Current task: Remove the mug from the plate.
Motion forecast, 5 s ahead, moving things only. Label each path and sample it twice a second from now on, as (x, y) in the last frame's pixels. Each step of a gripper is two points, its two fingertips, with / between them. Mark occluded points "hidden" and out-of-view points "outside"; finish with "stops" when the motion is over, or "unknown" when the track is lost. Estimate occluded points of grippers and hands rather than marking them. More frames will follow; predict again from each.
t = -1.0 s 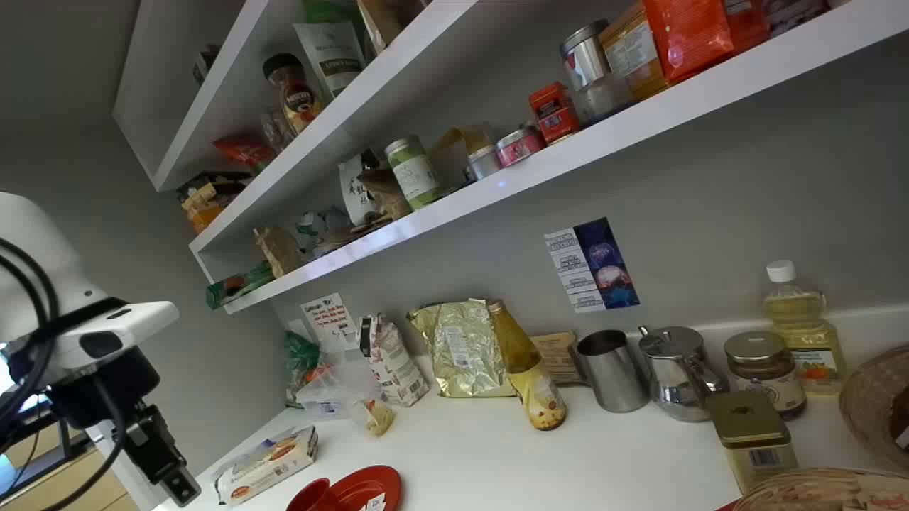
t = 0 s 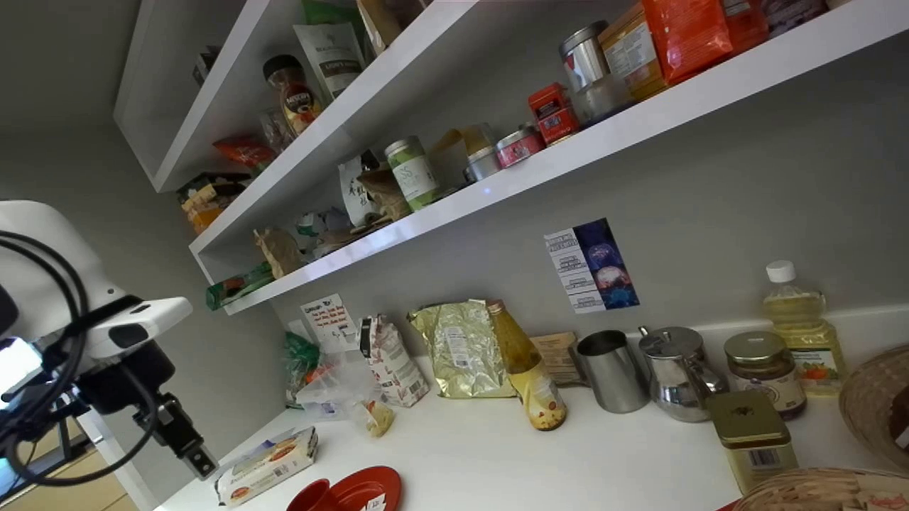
gripper: (212, 474)/(195, 456) (291, 476)/(265, 465) (348, 462)/(318, 456) (362, 466)/(330, 461) (357, 470)/(320, 466) (338, 486)/(299, 482) (344, 494)/(306, 491) (346, 501)/(309, 497) (339, 510)/(312, 508) outside (334, 508)/(332, 508)

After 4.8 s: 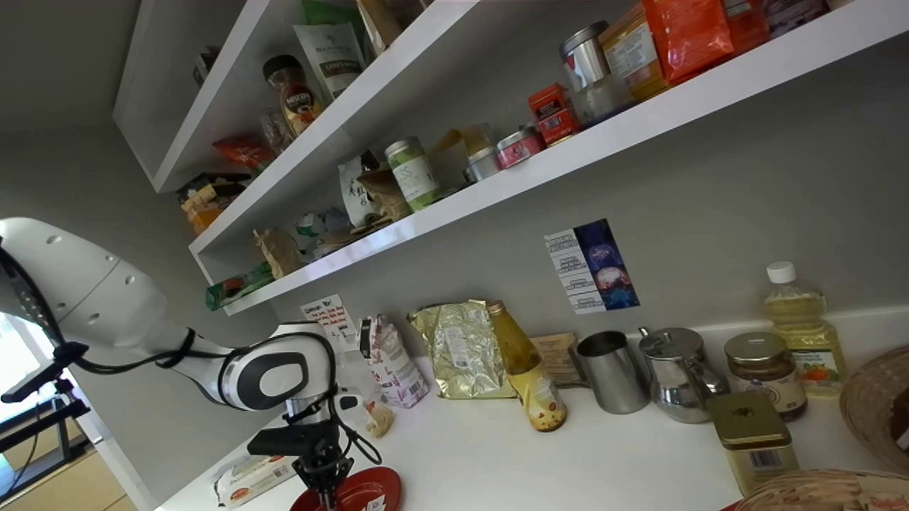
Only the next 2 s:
red mug: (320, 510) (323, 500) (315, 487) (299, 484) (294, 484)
gripper: outside/(329, 510) (338, 494)/(335, 494) (330, 477)/(327, 477) (314, 472)/(311, 472) (308, 471)/(305, 471)

